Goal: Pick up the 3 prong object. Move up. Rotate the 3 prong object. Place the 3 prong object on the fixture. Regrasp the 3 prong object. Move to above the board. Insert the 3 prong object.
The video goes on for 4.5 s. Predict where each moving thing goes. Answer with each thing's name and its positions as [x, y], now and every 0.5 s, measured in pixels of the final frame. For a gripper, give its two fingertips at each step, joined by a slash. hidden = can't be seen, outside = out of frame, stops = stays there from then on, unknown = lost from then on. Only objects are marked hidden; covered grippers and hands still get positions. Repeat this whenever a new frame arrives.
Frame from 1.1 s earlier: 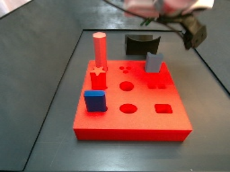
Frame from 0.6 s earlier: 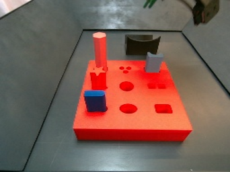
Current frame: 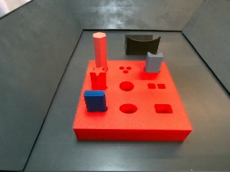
green three-prong object: hidden hidden [116, 0] [119, 8] [122, 16] [129, 30] [132, 37] [130, 40] [128, 43] [128, 52]
gripper: outside outside outside outside [134, 5]/[117, 5] [139, 20]/[126, 23] [143, 34]/[134, 38] [140, 36]/[131, 40] [138, 37]/[131, 42] [135, 53]/[130, 58]

